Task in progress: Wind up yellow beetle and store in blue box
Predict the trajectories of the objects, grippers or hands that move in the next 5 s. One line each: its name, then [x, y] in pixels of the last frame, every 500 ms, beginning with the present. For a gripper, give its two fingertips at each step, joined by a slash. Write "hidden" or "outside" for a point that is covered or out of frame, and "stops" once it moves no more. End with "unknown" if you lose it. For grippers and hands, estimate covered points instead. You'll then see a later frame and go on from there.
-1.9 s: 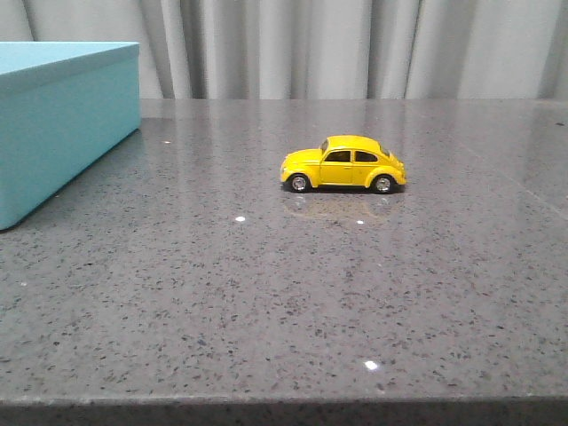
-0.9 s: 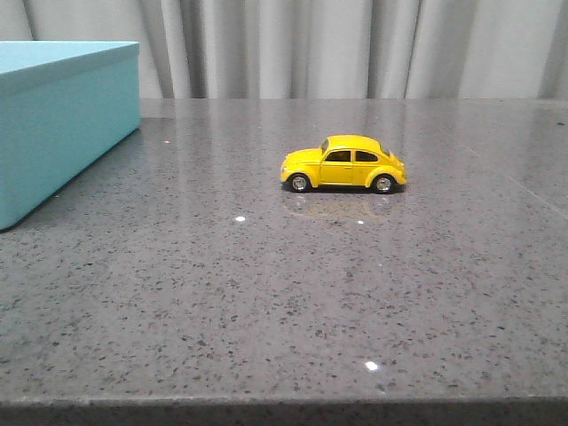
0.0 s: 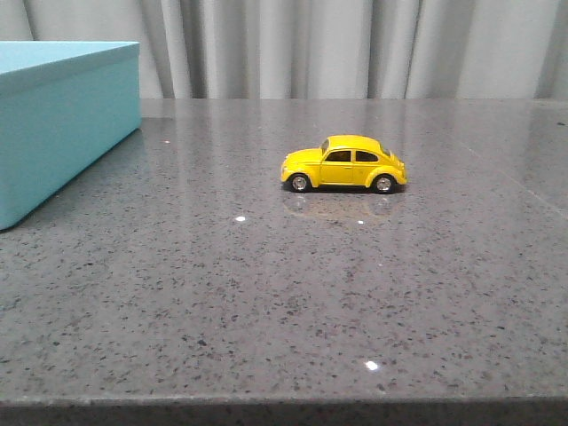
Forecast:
yellow toy beetle car: [343, 165] [343, 165] [343, 165] [343, 165] [343, 165] [339, 165] [342, 165] [401, 166] [470, 171] [430, 169] [193, 154]
robot's right gripper: outside outside outside [413, 1]/[468, 21] [318, 64]/[375, 76] [299, 121]/[355, 131] [297, 139]/[353, 148] [360, 136]/[415, 138] [451, 141]/[511, 139] [507, 27]/outside outside

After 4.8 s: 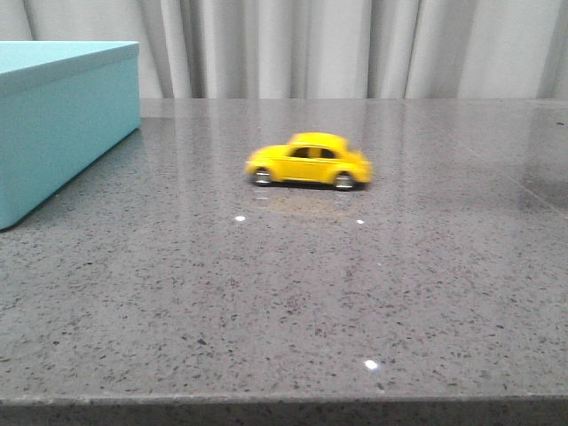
yellow toy beetle car: [309, 162] [172, 153] [157, 152] [157, 152] [157, 152] [157, 152] [158, 151] hidden hidden hidden hidden
robot's left gripper: outside outside outside outside [162, 82]/[166, 107] [171, 116]/[175, 141] [172, 121]/[174, 134] outside/[195, 6] outside outside/[8, 68] outside/[11, 122]

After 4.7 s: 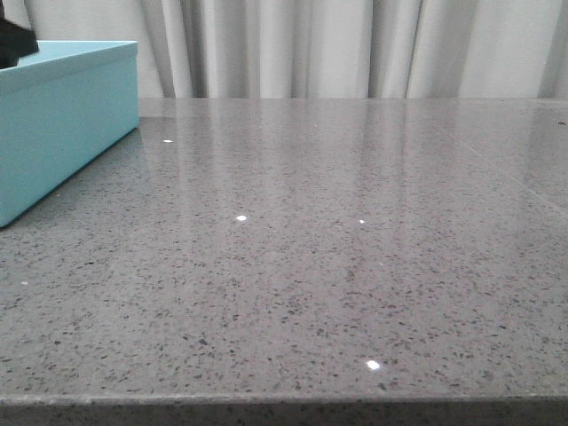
robot's left gripper: outside/[7, 120] outside/[11, 114] outside outside outside outside outside outside outside outside outside

